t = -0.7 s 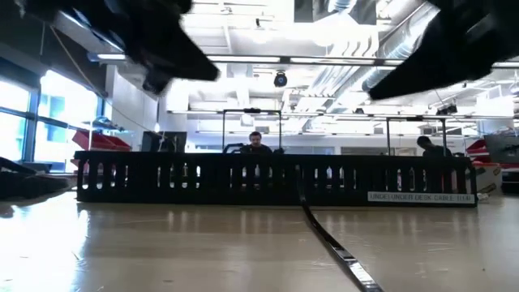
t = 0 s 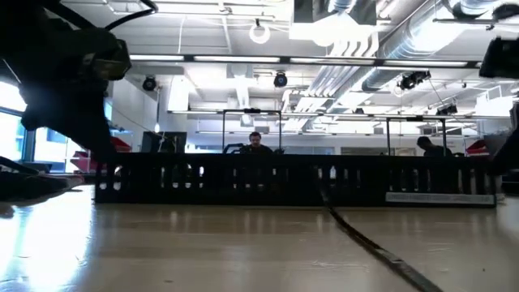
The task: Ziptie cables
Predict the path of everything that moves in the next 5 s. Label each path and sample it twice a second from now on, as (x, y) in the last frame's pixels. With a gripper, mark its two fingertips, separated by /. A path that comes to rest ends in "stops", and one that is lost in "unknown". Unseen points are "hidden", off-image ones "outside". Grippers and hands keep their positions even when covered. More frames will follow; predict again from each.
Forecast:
robot's left gripper: (103, 168)/(103, 168) (128, 154)/(128, 154) (121, 125)/(121, 125) (139, 128)/(139, 128) (153, 94)/(153, 94) (150, 87)/(150, 87) (142, 90)/(142, 90) stops
robot's right gripper: (489, 170)/(489, 170) (479, 203)/(479, 203) (500, 192)/(500, 192) (495, 117)/(495, 117) (473, 102)/(473, 102) (469, 82)/(469, 82) (476, 77)/(476, 77) outside (452, 31)/(452, 31) (424, 65)/(424, 65) (406, 79)/(406, 79)

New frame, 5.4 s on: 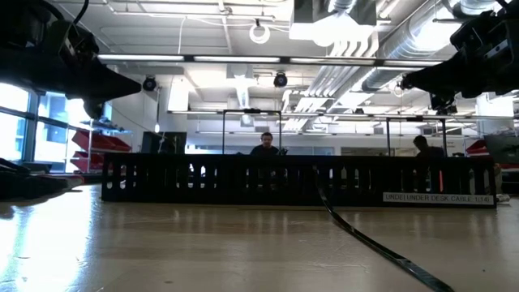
robot's left gripper: (141, 90)/(141, 90) (139, 72)/(139, 72) (140, 77)/(140, 77) (140, 77)/(140, 77) (140, 77)/(140, 77) (139, 77)/(139, 77) (128, 66)/(128, 66) stops

